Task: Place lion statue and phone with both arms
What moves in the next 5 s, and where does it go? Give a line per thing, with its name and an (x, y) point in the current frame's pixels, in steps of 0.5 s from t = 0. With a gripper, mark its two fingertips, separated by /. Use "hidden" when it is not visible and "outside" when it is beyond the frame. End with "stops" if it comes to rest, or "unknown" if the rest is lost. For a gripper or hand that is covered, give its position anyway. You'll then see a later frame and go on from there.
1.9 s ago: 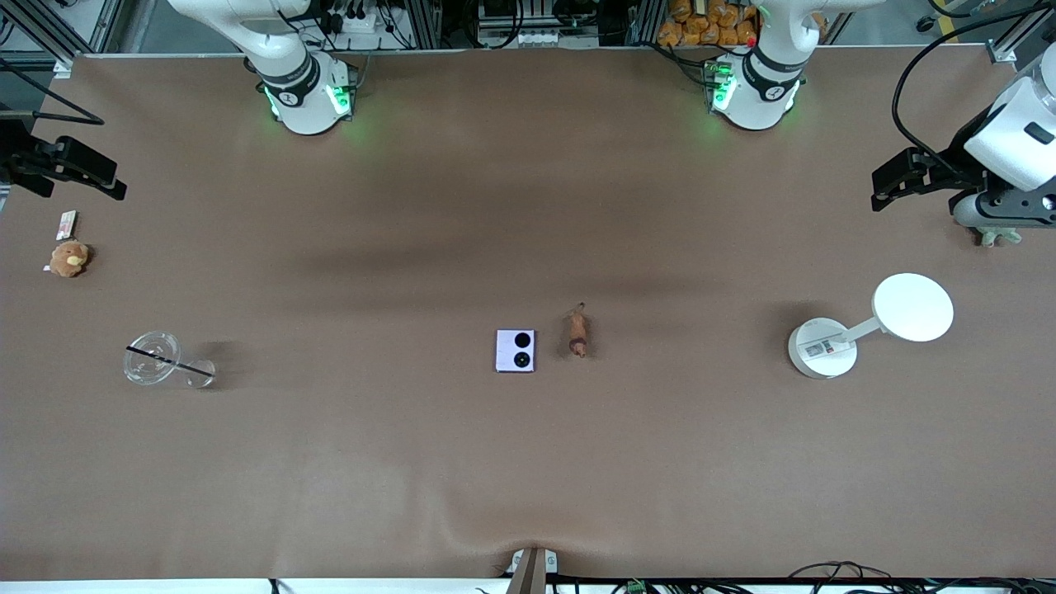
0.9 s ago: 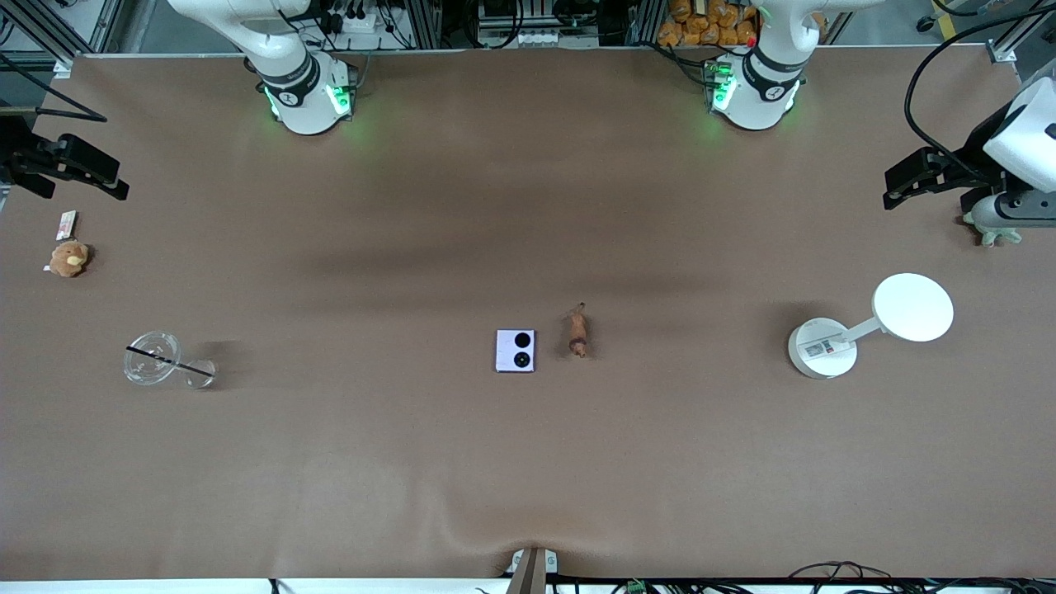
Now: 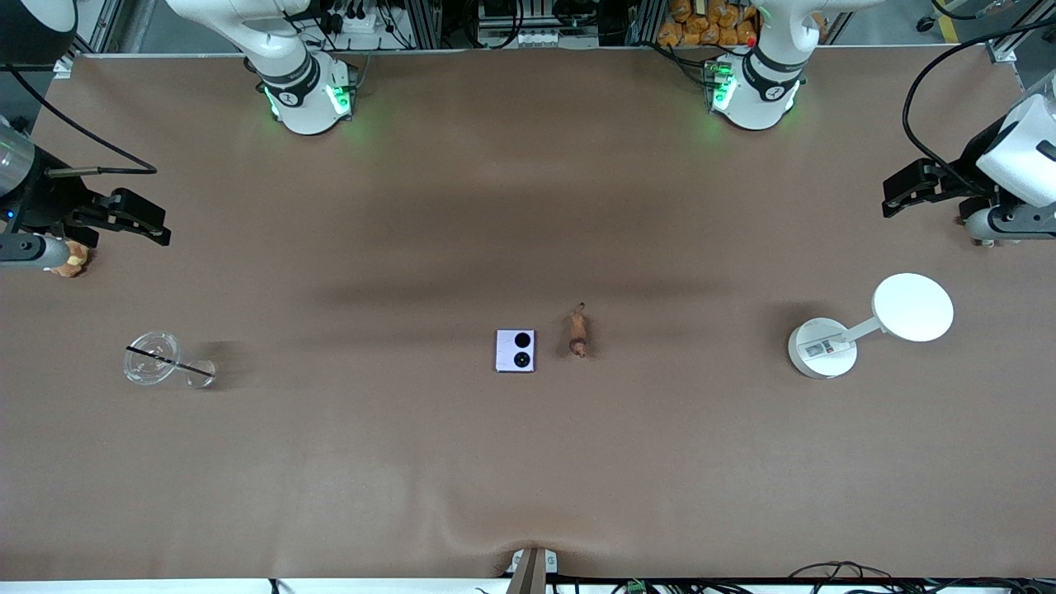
robot's left gripper: (888, 214)/(958, 214) (878, 214)/(949, 215) (791, 247)/(858, 249) (640, 291)/(697, 289) (569, 344)/(618, 340) (563, 342)/(604, 339) (568, 342)/(592, 341) (599, 365)/(617, 363) (658, 358)/(677, 357) (710, 352)/(729, 350) (736, 347)/(755, 345)
robot's right gripper: (99, 241)/(165, 239) (103, 241)/(166, 239) (101, 244)/(165, 241) (104, 247)/(167, 244) (62, 246)/(125, 248) outside/(16, 224) outside/(33, 241) (111, 245)/(137, 287) (271, 297)/(315, 326) (361, 324)/(415, 328) (424, 344)/(472, 340)

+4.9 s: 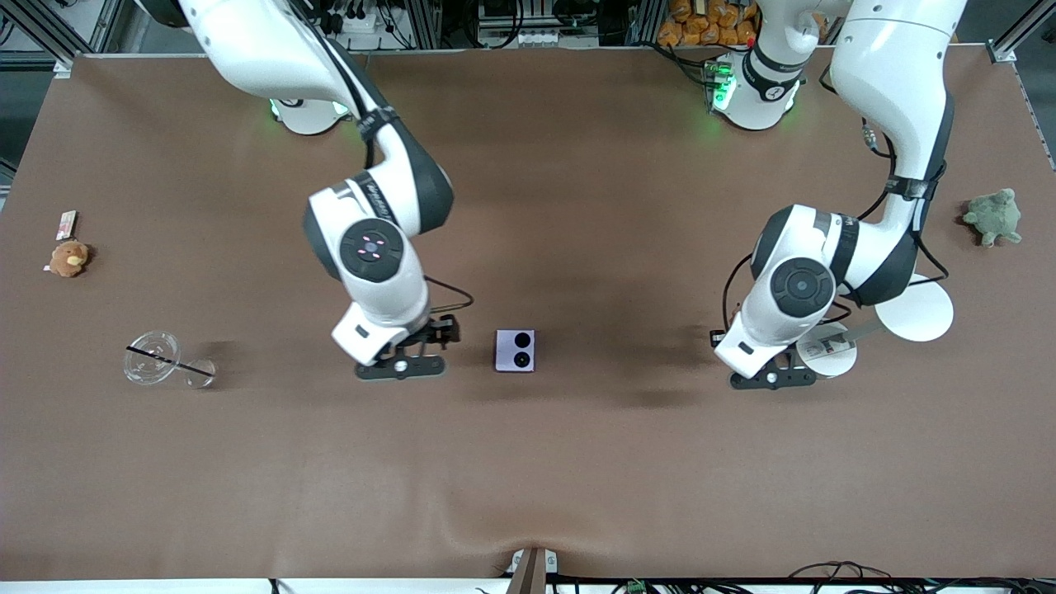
lavender flip phone: (515, 350) (515, 350) (515, 350) (515, 350) (515, 350) (501, 356) (398, 388) (294, 383) (258, 375) stops
robot's left gripper: (732, 349)/(751, 347) (752, 344)/(770, 341) (765, 347)/(783, 347) (770, 354)/(788, 354) (768, 354)/(792, 354) (754, 358)/(800, 360) (755, 351)/(806, 355) (775, 342)/(834, 345) (790, 302)/(853, 303) (804, 246)/(872, 247) (781, 225)/(849, 229)
robot's right gripper: (392, 347)/(444, 343) (457, 347)/(500, 342) (485, 345)/(527, 337) (497, 352)/(539, 345) (497, 354)/(539, 347) (494, 363)/(530, 355) (375, 396)/(416, 395) (270, 377)/(309, 382) (235, 370)/(272, 373) (215, 377)/(260, 378) (106, 354)/(166, 350)

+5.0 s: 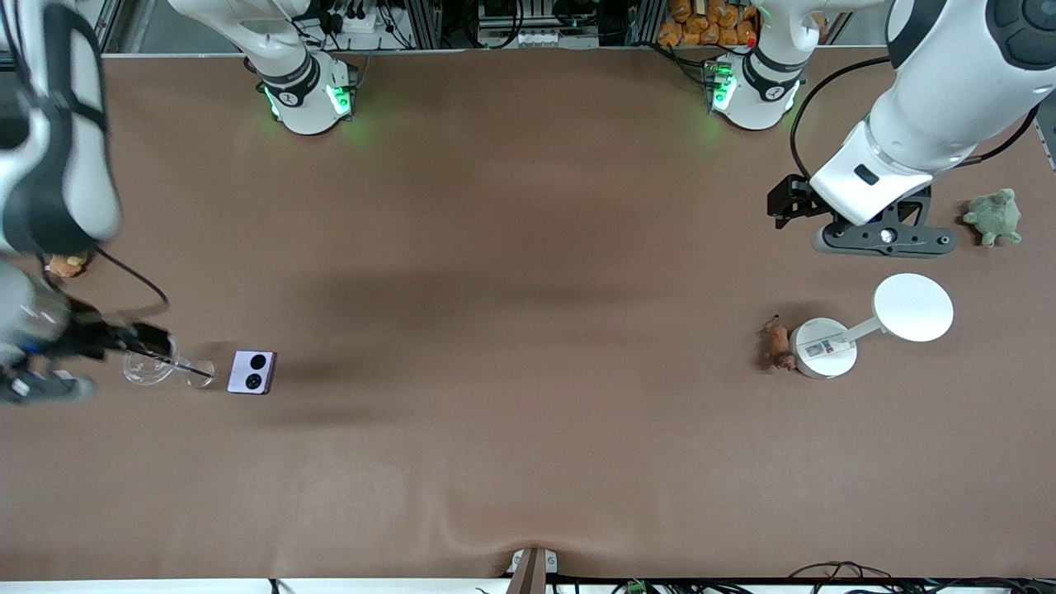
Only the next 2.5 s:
robot's left gripper: (781, 225)/(849, 229) (821, 230)/(890, 230) (868, 212)/(943, 213) (860, 186)/(929, 190) (878, 188)/(944, 189) (897, 188)/(968, 184)
robot's right gripper: (106, 354)/(166, 350) (49, 249)/(116, 249) (63, 225)/(127, 227) stops

